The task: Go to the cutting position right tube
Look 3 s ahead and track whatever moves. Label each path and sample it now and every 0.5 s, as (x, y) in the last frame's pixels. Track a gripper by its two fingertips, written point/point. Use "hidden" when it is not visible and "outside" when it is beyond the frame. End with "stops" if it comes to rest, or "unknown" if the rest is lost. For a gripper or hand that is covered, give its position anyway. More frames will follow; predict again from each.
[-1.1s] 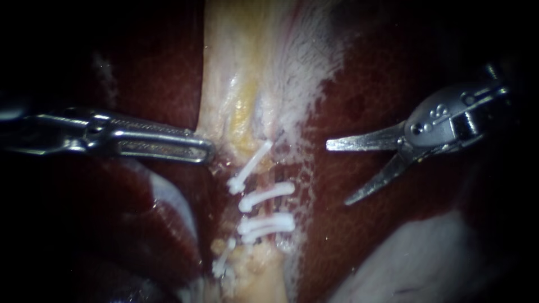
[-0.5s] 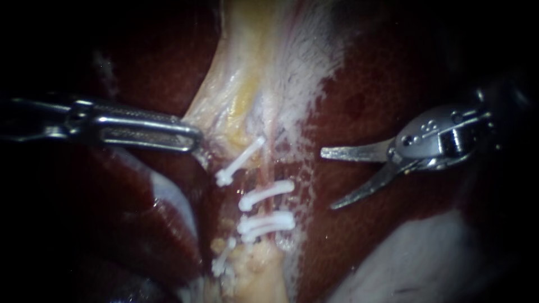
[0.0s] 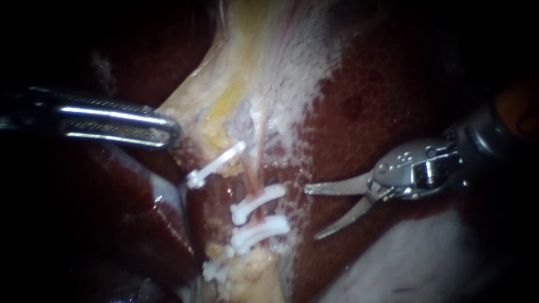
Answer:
left gripper: (179, 128)/(174, 141) (177, 130)/(172, 144) (175, 132)/(170, 147) (174, 135)/(168, 150) (175, 136)/(170, 151) stops
right gripper: (306, 189)/(316, 237) (291, 194)/(295, 235) (275, 199)/(274, 232) (260, 205)/(253, 229) (255, 207)/(246, 231) (251, 209)/(239, 233) (247, 211)/(234, 235)

